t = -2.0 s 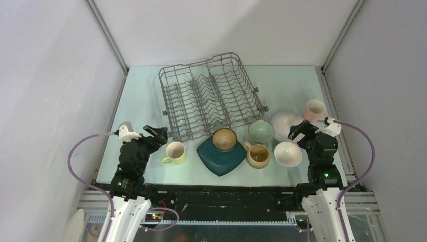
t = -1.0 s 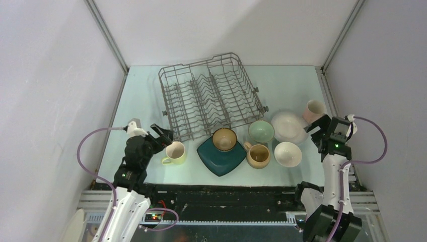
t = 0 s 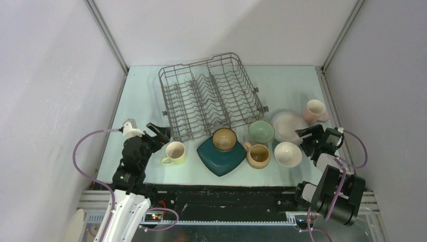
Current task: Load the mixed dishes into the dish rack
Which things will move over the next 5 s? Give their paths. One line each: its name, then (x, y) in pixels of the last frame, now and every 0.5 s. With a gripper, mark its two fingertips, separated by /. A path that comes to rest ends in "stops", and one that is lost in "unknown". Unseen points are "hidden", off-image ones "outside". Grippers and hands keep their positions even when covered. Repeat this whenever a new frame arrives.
white round plate: (289, 126) (291, 126) (292, 124) (295, 114) (284, 98) (252, 80) (212, 65) (204, 66) (201, 75) (199, 78) (199, 80)
robot's left gripper: (156, 137)/(169, 128) (156, 136)/(169, 127) (156, 135)/(169, 126) (158, 135)/(171, 126) (155, 133)/(169, 123) (155, 129)/(170, 119) (158, 123)/(171, 114) (165, 122)/(172, 117) stops
robot's right gripper: (297, 130)/(301, 143) (300, 134)/(300, 134) (301, 131)/(301, 131) (303, 117)/(303, 118) (302, 104)/(302, 104) (260, 79)/(260, 79) (222, 62)/(222, 62) (213, 61)/(213, 61) (210, 72)/(210, 72) (206, 75)/(207, 75) (200, 72)/(213, 70)

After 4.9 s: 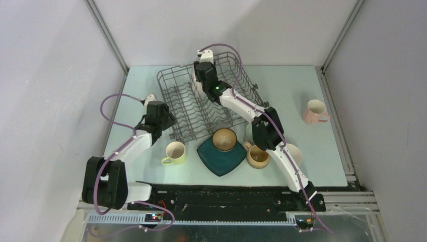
brown patterned bowl: (224, 139) (224, 139) (224, 139) (224, 139) (224, 139) (225, 139) (227, 136) (230, 130) (232, 115) (222, 113) (216, 113)
robot's left gripper: (167, 122)/(174, 118) (166, 123)/(175, 117) (159, 121)/(172, 112) (162, 124)/(176, 117) (160, 129)/(174, 122) (156, 134)/(171, 126) (158, 134)/(173, 126) (165, 129)/(180, 123) (192, 116)/(206, 122) (205, 116)/(220, 127) (205, 114)/(222, 125)
robot's right gripper: (200, 71)/(209, 69) (203, 71)/(220, 69) (215, 79)/(232, 76) (213, 122)/(227, 114) (211, 145)/(221, 136) (214, 152)/(222, 144) (217, 148)/(217, 148) (220, 135)/(221, 135) (224, 113)/(224, 113) (213, 107)/(214, 107) (211, 107)/(211, 107)

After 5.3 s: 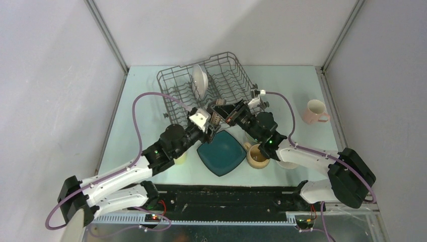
brown patterned bowl: (216, 113) (216, 114) (214, 114) (189, 109) (180, 102) (185, 102) (189, 102) (189, 102) (183, 102) (182, 101) (195, 96)
robot's left gripper: (209, 115)/(219, 124) (210, 116)/(220, 126) (206, 116)/(217, 124) (201, 102)/(201, 102) (188, 105)/(194, 106) (174, 104)/(190, 103) (183, 102)/(196, 109) (180, 105)/(190, 111) (186, 110)/(186, 110) (191, 102)/(191, 102) (204, 94)/(204, 94)
robot's right gripper: (211, 106)/(212, 106) (211, 105)/(213, 108) (216, 103)/(221, 111) (224, 103)/(231, 112) (221, 108)/(230, 113) (217, 111)/(228, 113) (219, 111)/(230, 113) (220, 111)/(231, 113) (221, 111)/(231, 113) (221, 111)/(232, 113) (210, 123)/(222, 112)

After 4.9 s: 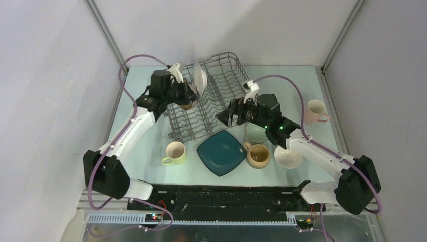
brown patterned bowl: (187, 98) (212, 91) (213, 91) (213, 92) (213, 91) (216, 93) (230, 91) (227, 80) stops
robot's left gripper: (198, 97)/(198, 97) (213, 87)/(213, 87) (214, 88)/(214, 88) (214, 91)/(214, 91) (213, 88)/(213, 88) (214, 91)/(214, 86) (208, 95)/(210, 89) (164, 115)/(177, 104) (163, 122)/(176, 111) (166, 120)/(179, 109) (167, 118)/(180, 107)
robot's right gripper: (216, 116)/(229, 110) (208, 123)/(219, 105) (209, 105)/(223, 90) (206, 105)/(220, 91) (210, 101)/(219, 92) (213, 101)/(224, 93) (226, 98)/(238, 91) (226, 87)/(234, 77) (229, 86)/(232, 74) (228, 77)/(230, 66) (228, 82)/(228, 71)

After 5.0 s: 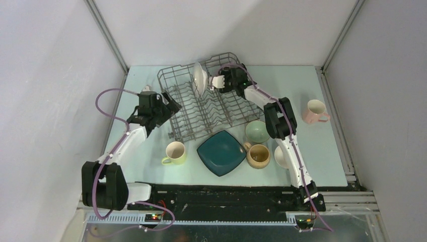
pale green bowl: (258, 132) (258, 132) (258, 132) (258, 132) (258, 132) (258, 132) (258, 132) (259, 131) (262, 131) (273, 127) (262, 123)
robot's left gripper: (167, 118)/(180, 107) (168, 117)/(181, 106) (168, 117)/(181, 106) (168, 116)/(181, 105) (176, 117)/(192, 110) (178, 119)/(195, 116) (177, 122)/(193, 120) (177, 122)/(193, 120) (178, 121)/(194, 119) (184, 123)/(199, 122) (198, 122)/(213, 126)
robot's right gripper: (229, 83)/(229, 71) (227, 83)/(228, 69) (229, 82)/(231, 66) (226, 84)/(231, 68) (219, 72)/(231, 61) (241, 100)/(259, 96) (241, 132)/(251, 128) (242, 136)/(249, 134) (252, 132)/(252, 132) (266, 120)/(266, 121) (258, 117)/(258, 117)

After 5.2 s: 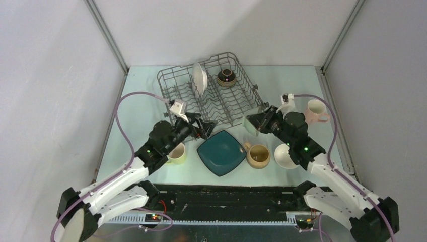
pale green bowl: (253, 122) (239, 119) (235, 120) (233, 121) (233, 122) (233, 122) (231, 121) (227, 120) hidden hidden hidden
robot's left gripper: (202, 115)/(217, 121) (217, 113)/(230, 123) (223, 112)/(237, 123) (224, 117)/(238, 129) (226, 121)/(239, 133) (227, 120)/(238, 130) (226, 121)/(237, 132) (214, 114)/(226, 123) (184, 96)/(198, 104) (179, 94)/(189, 105) (178, 84)/(185, 97)
robot's right gripper: (248, 117)/(248, 117) (237, 107)/(237, 108) (237, 110)/(237, 110) (234, 112)/(234, 113) (234, 112)/(234, 113) (235, 112)/(235, 112) (234, 105)/(236, 115) (245, 101)/(247, 115) (257, 104)/(263, 116) (263, 106)/(270, 116) (263, 106)/(270, 117)

